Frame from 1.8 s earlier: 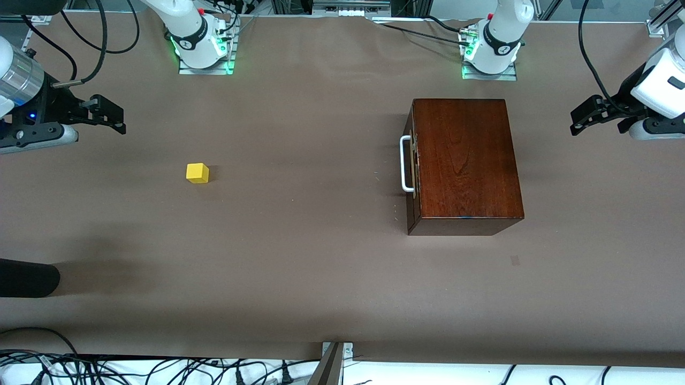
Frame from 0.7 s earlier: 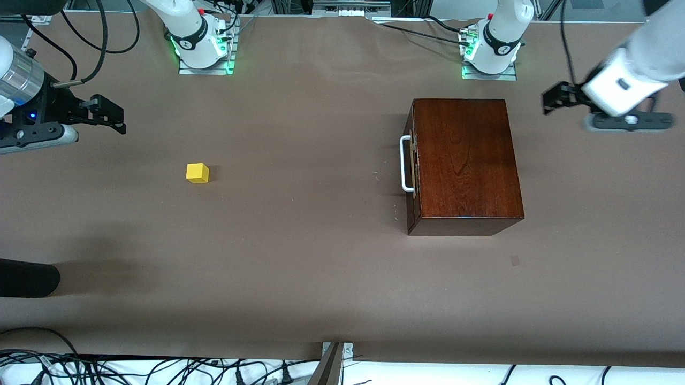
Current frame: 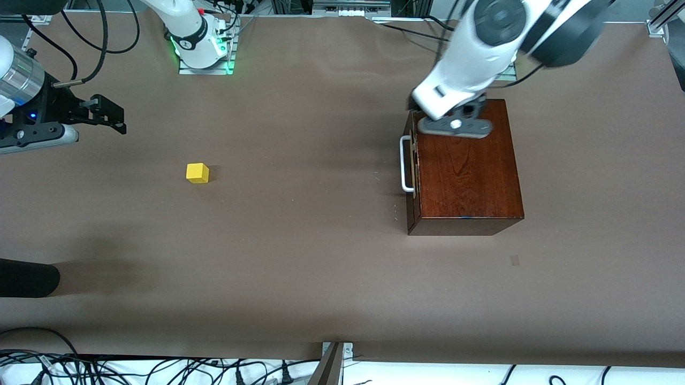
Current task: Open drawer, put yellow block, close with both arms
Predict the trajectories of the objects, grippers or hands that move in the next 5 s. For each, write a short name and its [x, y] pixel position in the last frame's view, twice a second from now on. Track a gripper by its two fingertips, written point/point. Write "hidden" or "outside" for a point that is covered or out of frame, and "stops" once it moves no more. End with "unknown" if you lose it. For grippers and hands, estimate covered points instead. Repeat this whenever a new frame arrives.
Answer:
wooden drawer with white handle: [458, 164] [458, 164] [458, 164] [457, 164] [450, 164] [439, 164] [435, 164] [431, 164] stops
robot's left gripper: [417, 113]/[455, 117] [375, 143]/[408, 141] [377, 167]/[407, 162] [376, 179]/[405, 173] [361, 179]/[390, 175] [351, 180]/[381, 176] [344, 175]/[374, 173] [344, 176]/[374, 173] [343, 179]/[373, 175] [342, 176]/[371, 172] [341, 173]/[371, 169]
robot's right gripper: [80, 137]/[123, 131] [79, 137]/[123, 131] [79, 137]/[123, 131] [79, 137]/[123, 131] [79, 139]/[123, 132] [79, 140]/[122, 133] [83, 149]/[127, 142] [83, 151]/[126, 144] [121, 163]/[158, 156] [154, 179]/[185, 175] [166, 176]/[195, 174]

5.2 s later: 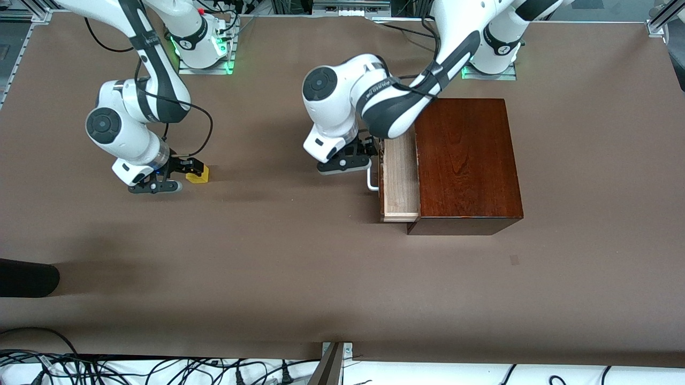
yellow block: [197, 173] [197, 173] [197, 173] [204, 173] [216, 172] [227, 171] [296, 150] [340, 138] [367, 133] [393, 128] [394, 137]
robot's left gripper: [337, 163]/[367, 158] [353, 153]/[387, 150] [460, 152]/[504, 149] [563, 143]/[612, 143] [596, 133]/[642, 128] [592, 121]/[638, 116] stops
robot's right gripper: [169, 175]/[198, 174] [178, 179]/[205, 178] [183, 178]/[207, 177] [188, 179]/[204, 179] [194, 184]/[212, 181] [222, 180]/[241, 172] [299, 154]/[314, 140] [353, 144]/[361, 127] [387, 146]/[390, 130] [397, 141]/[398, 126] [398, 151]/[399, 137]

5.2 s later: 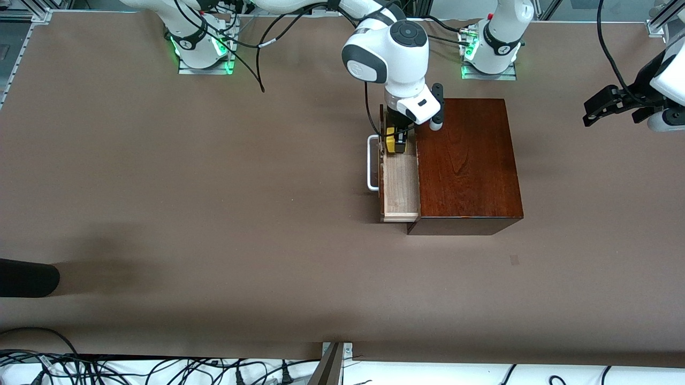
yellow block: [395, 140] [395, 143] [395, 146] [395, 148] [396, 149] [397, 148] [397, 148] [397, 148] [397, 148] [407, 148] hidden
wooden drawer with white handle: [427, 164] [427, 164] [427, 164] [427, 164] [427, 164] [427, 164] [427, 164] [427, 164] [427, 164] [438, 164] [453, 164]
robot's left gripper: [587, 121]/[633, 118] [586, 121]/[632, 117] [586, 120]/[632, 117] [585, 120]/[631, 116] [582, 119]/[628, 116] [565, 114]/[611, 114] [509, 107]/[545, 127] [403, 113]/[417, 147] [356, 138]/[355, 168] [369, 148]/[365, 177] [399, 147]/[399, 177]
robot's right gripper: [399, 152]/[400, 138] [399, 155]/[400, 141] [398, 158]/[398, 143] [399, 160]/[399, 145] [401, 162]/[402, 137] [372, 164]/[383, 136] [269, 193]/[300, 163] [178, 180]/[221, 156] [125, 150]/[168, 136] [94, 152]/[135, 144] [82, 146]/[125, 138]

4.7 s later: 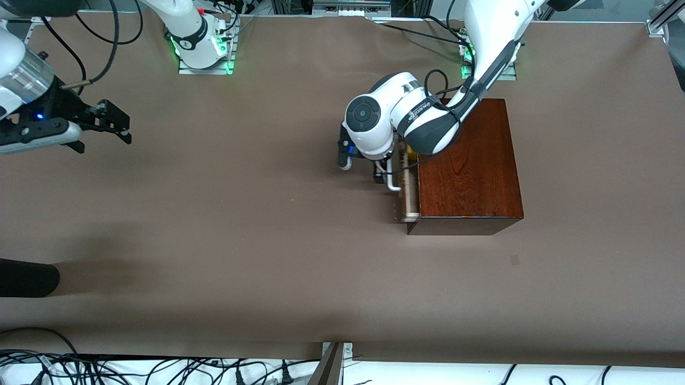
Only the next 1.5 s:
robot's left gripper: [385, 147]/[383, 176] [398, 147]/[399, 177] [392, 140]/[406, 172] [489, 143]/[524, 166]

